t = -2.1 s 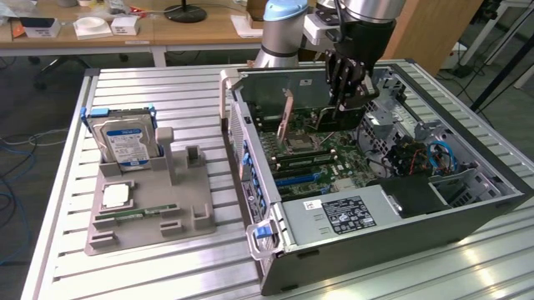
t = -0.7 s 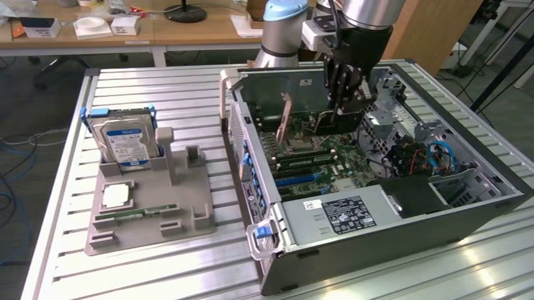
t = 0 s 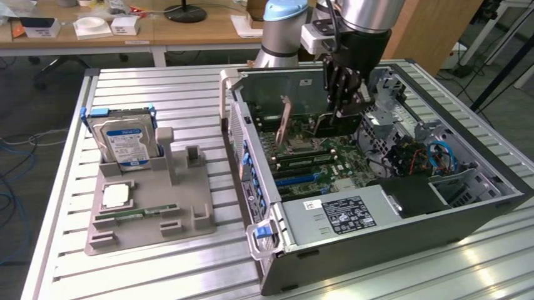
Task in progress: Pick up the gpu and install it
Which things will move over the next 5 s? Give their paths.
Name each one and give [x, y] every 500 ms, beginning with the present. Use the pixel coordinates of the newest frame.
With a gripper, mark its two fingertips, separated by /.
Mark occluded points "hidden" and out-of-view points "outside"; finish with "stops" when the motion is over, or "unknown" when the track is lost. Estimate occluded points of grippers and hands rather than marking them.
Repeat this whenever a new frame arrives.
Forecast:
graphics card with metal bracket: [323, 124] [322, 125] [322, 126] [321, 128] [320, 129] [320, 131] [319, 132] [319, 133] stops
gripper: [331, 118]/[335, 123] [330, 119]/[334, 125] [330, 121]/[334, 126] [330, 122]/[333, 128] [329, 123]/[333, 129] [328, 124]/[332, 130] [328, 125]/[332, 131] [327, 126]/[331, 132] stops

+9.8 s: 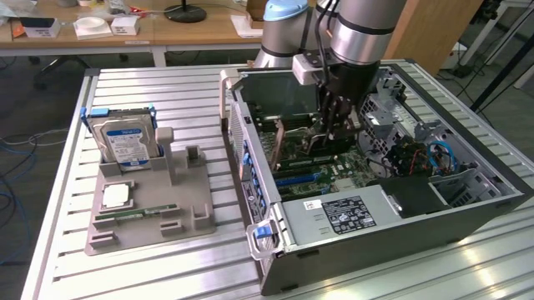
graphics card with metal bracket: [315, 146] [313, 147] [312, 149] [311, 150] [310, 152] [309, 153] [309, 155] [308, 156] stops
gripper: [324, 139]/[327, 145] [322, 140]/[326, 146] [320, 142]/[324, 148] [319, 143]/[322, 149] [318, 144]/[321, 151] [317, 146]/[321, 152] [317, 148]/[320, 154] [316, 149]/[320, 156] [315, 150]/[319, 157] stops

